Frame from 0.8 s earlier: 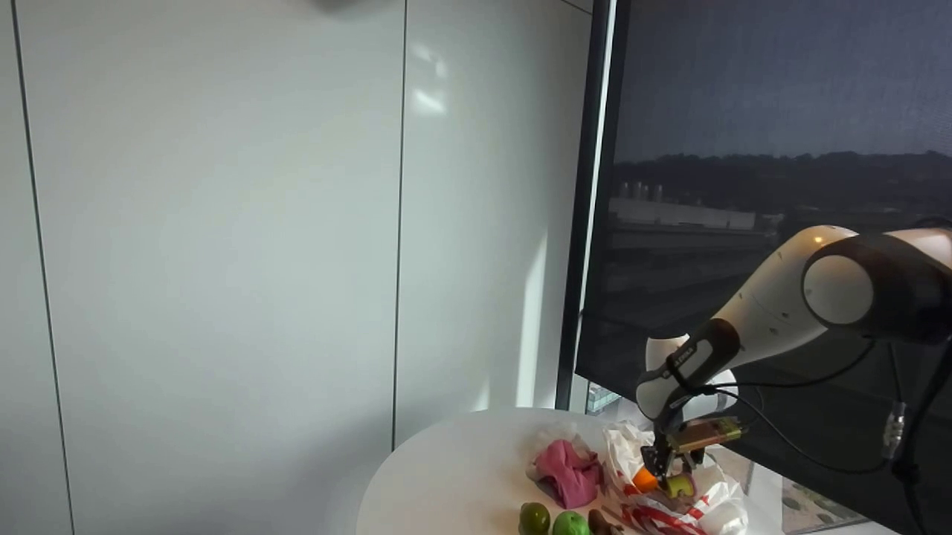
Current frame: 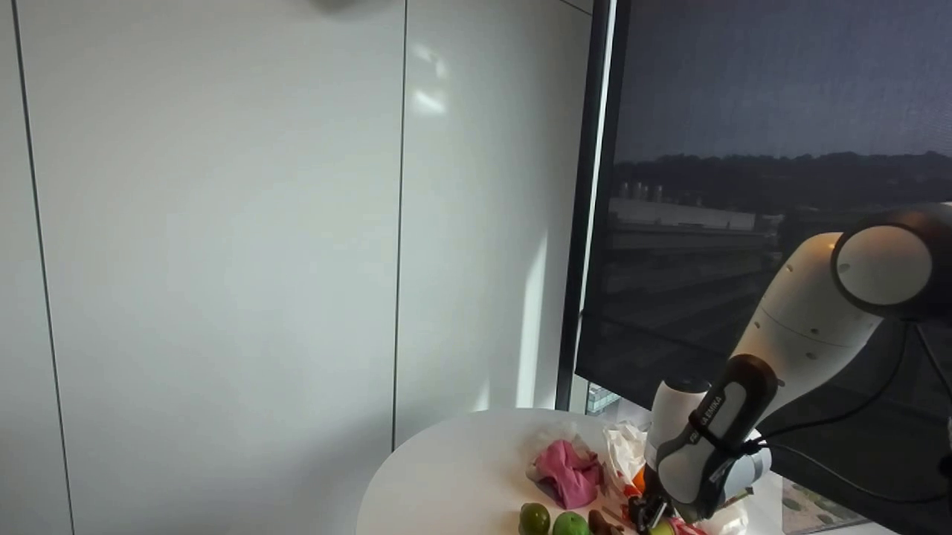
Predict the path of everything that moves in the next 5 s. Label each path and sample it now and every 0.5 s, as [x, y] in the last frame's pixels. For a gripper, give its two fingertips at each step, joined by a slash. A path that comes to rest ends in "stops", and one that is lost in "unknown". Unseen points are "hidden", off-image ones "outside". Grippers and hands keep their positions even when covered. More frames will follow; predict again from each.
orange fruit: [646, 481] hidden hidden hidden [638, 487] hidden [657, 482] [659, 476] [659, 464] [642, 458] [622, 453]
gripper: [662, 523]/[642, 533] [650, 515]/[631, 527] [655, 520]/outside [673, 487]/[640, 499] [681, 478]/[646, 485] [667, 472]/[635, 480] [667, 465]/[636, 473] [665, 467]/[638, 473] [672, 458]/[645, 465] [659, 438]/[633, 447] [631, 448]/[608, 460]

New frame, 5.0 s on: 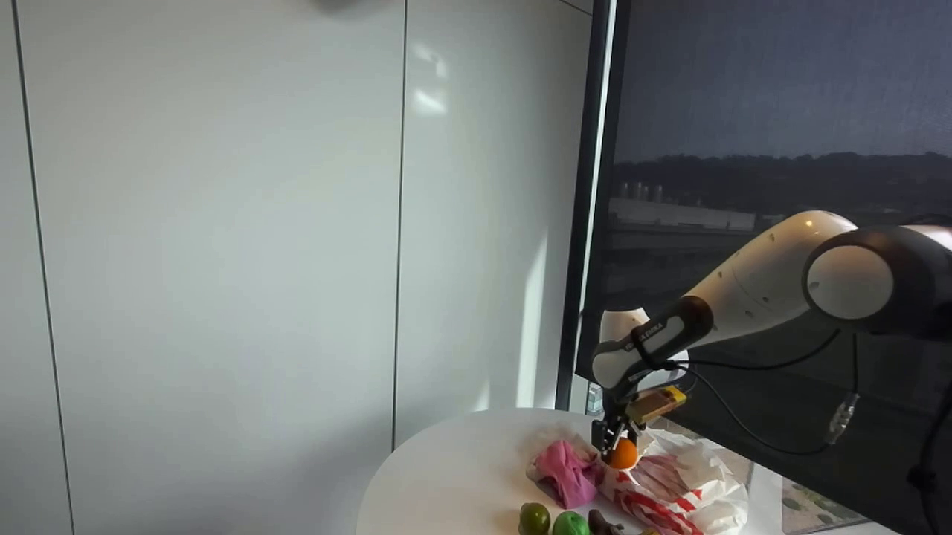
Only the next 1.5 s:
orange fruit: [622, 453] [588, 477] [569, 477] [568, 495]
gripper: [631, 448]/[608, 460] [593, 467]/[573, 485] [575, 465]/[555, 483] [574, 487]/[555, 506]

